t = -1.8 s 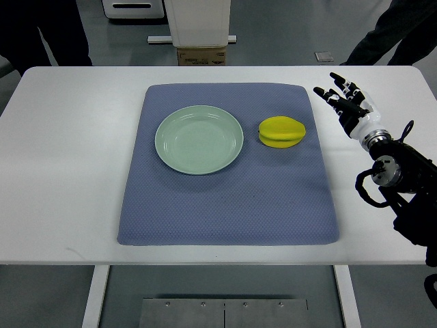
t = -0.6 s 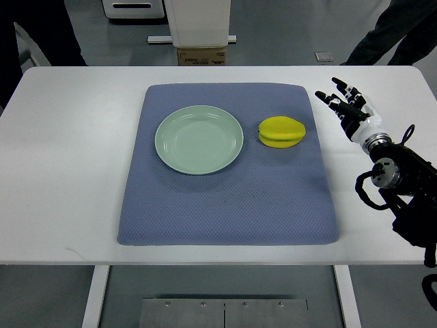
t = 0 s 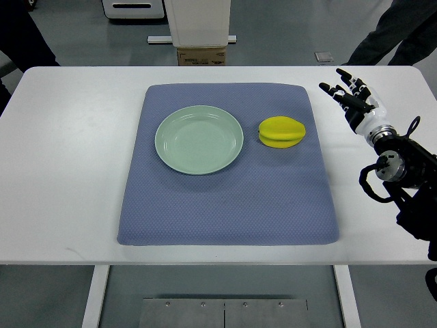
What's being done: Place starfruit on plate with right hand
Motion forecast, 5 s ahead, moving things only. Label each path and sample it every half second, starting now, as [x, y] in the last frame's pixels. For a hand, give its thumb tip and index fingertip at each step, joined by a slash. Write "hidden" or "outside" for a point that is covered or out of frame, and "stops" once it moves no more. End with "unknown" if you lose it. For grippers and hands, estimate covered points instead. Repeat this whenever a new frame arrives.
black and white five-fingered robot hand: [320, 85]/[337, 70] [320, 78]/[338, 63] [323, 87]/[339, 70] [330, 82]/[349, 66] [333, 79]/[353, 63] [333, 77]/[354, 60] [331, 77]/[348, 59] [322, 90]/[335, 66] [305, 113]/[313, 80] [288, 134]/[290, 97] [281, 146]/[281, 109]

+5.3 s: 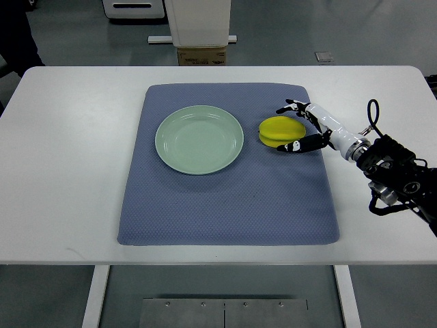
yellow starfruit: [282, 132] [282, 132] [280, 131] [276, 126] [287, 106] [284, 87] [248, 103] [212, 119] [209, 125] [212, 135] [215, 145]
black and white five-fingered robot hand: [278, 148]/[277, 112] [278, 147]/[275, 115] [275, 139]/[272, 115] [272, 134]/[269, 110] [282, 114]/[279, 90] [280, 96]/[276, 69] [244, 112]/[240, 85] [208, 128]/[203, 102] [205, 133]/[200, 108] [207, 138]/[203, 109] [225, 130]/[225, 94]

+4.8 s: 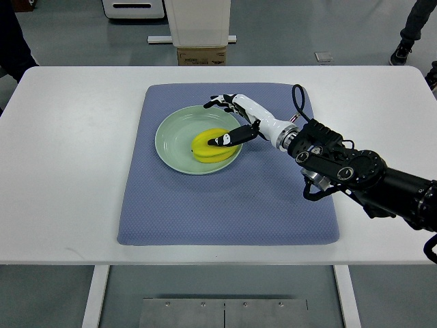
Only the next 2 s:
black and white five-fingered robot hand: [209, 142]/[205, 107] [243, 115]/[247, 81] [276, 93]/[287, 61] [307, 86]/[319, 71] [323, 86]/[336, 79]

